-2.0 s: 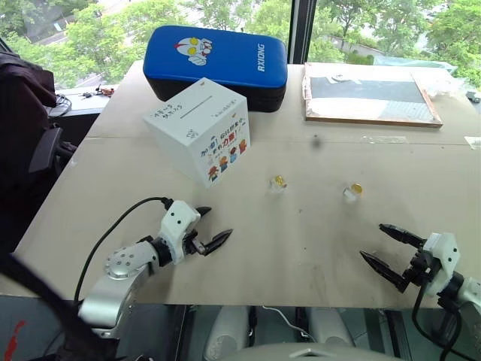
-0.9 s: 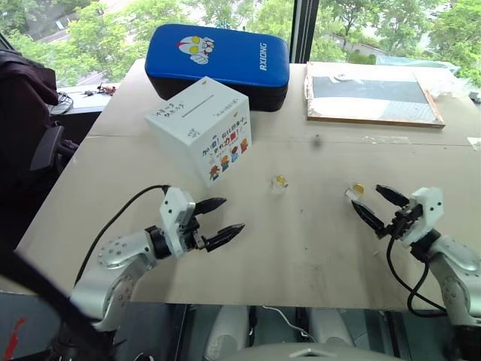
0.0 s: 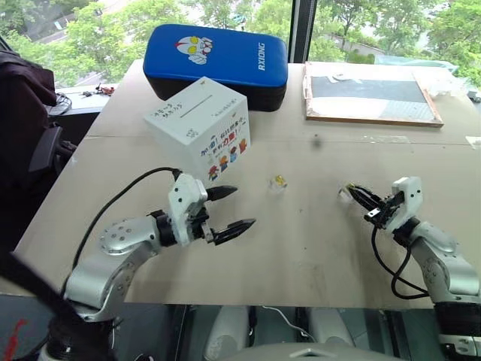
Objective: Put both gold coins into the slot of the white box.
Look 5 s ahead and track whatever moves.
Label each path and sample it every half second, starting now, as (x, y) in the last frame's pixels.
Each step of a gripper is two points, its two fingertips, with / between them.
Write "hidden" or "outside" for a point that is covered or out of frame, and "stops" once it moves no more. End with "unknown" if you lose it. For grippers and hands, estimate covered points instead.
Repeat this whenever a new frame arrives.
gold coin: (351, 189) (314, 144) (293, 146) (287, 147) (287, 149) (267, 131) (232, 100) (204, 93) (194, 96) (185, 99) hidden
left gripper: (238, 188)/(256, 220) (273, 143)/(289, 144) (278, 144)/(285, 142) (281, 146)/(284, 144) (282, 148)/(285, 148) (262, 130)/(265, 130) (228, 99)/(231, 99) (202, 91)/(204, 93) (192, 95)/(194, 97) (183, 99)/(185, 102) (181, 98)/(187, 103)
right gripper: (350, 186)/(347, 188) (314, 141)/(312, 142) (294, 142)/(292, 141) (288, 143)/(286, 141) (287, 145)/(285, 143) (298, 140)/(293, 144) (316, 132)/(306, 146) (323, 130)/(310, 155) (317, 131)/(303, 156) (312, 133)/(298, 158) (312, 132)/(298, 157)

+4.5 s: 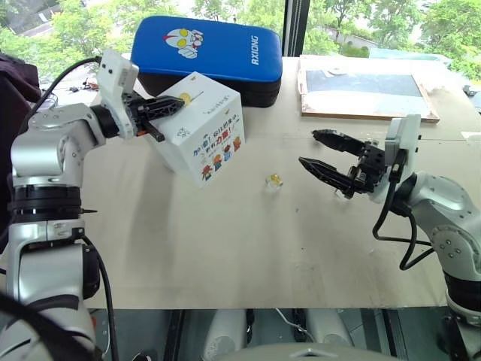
gold coin: (275, 178) (275, 178) (275, 177) (275, 177) (274, 177) (274, 177) hidden (271, 113) (259, 111) (256, 112) (254, 113)
left gripper: (183, 99)/(185, 102) (181, 98)/(187, 103) (179, 98)/(189, 105) (174, 95)/(191, 107) (183, 148)/(192, 166) (191, 186)/(195, 206) (204, 178)/(209, 198) (234, 120)/(243, 121) (244, 116)/(253, 114) (249, 116)/(255, 115) (249, 115)/(254, 115)
right gripper: (312, 133)/(298, 158) (312, 132)/(298, 157) (311, 131)/(297, 157) (311, 130)/(296, 156) (291, 156)/(276, 174) (276, 171)/(262, 181) (274, 170)/(271, 172) (272, 108)/(269, 109) (259, 106)/(256, 105) (257, 108)/(253, 108) (254, 109)/(251, 108)

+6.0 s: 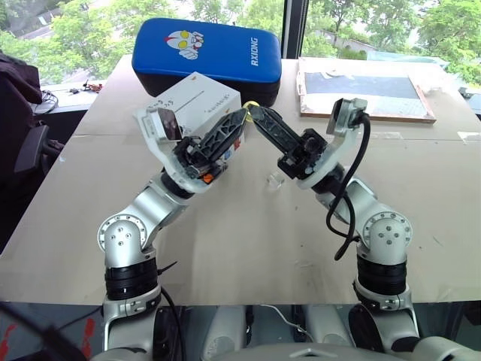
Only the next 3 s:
gold coin: (251, 111) (229, 92) (202, 68) (181, 68) (171, 93) (180, 101) hidden
left gripper: (245, 109)/(247, 108) (224, 89)/(226, 89) (197, 63)/(199, 65) (178, 62)/(180, 65) (169, 88)/(171, 90) (181, 96)/(183, 98) (182, 99)/(193, 110)
right gripper: (251, 106)/(248, 105) (267, 110)/(261, 113) (286, 115)/(278, 122) (302, 119)/(291, 134) (291, 118)/(279, 137) stops

